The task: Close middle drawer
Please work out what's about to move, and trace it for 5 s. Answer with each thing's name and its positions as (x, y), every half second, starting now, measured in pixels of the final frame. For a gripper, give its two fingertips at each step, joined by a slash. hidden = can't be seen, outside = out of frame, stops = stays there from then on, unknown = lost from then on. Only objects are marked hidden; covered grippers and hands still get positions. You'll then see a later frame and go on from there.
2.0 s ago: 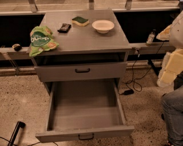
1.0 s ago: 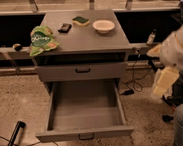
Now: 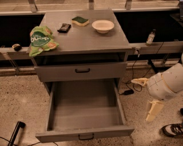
robot gripper: (132, 81)/(148, 121) (120, 90)/(135, 130) (107, 103)/(122, 143) (103, 107)/(120, 145) (102, 113)/(116, 145) (101, 124)/(110, 145) (102, 140)/(102, 145) (100, 143)/(101, 145) (101, 141)/(101, 143) (101, 136)/(101, 138) (101, 132)/(101, 134)

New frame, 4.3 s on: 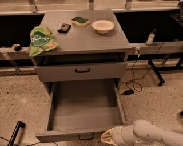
grey drawer with black handle: (85, 110) (85, 108) (84, 105) (84, 103) (84, 101) (84, 99) (84, 94) (84, 90) (84, 89) (84, 86) (84, 84)
robot gripper: (101, 138)/(101, 140) (101, 133)/(101, 135) (102, 129)/(101, 131) (102, 125)/(101, 127) (101, 123)/(101, 125) (100, 120)/(99, 122) (99, 116)/(99, 118) (98, 110)/(97, 112) (98, 105)/(97, 107) (99, 103)/(98, 105) (99, 100)/(99, 102)

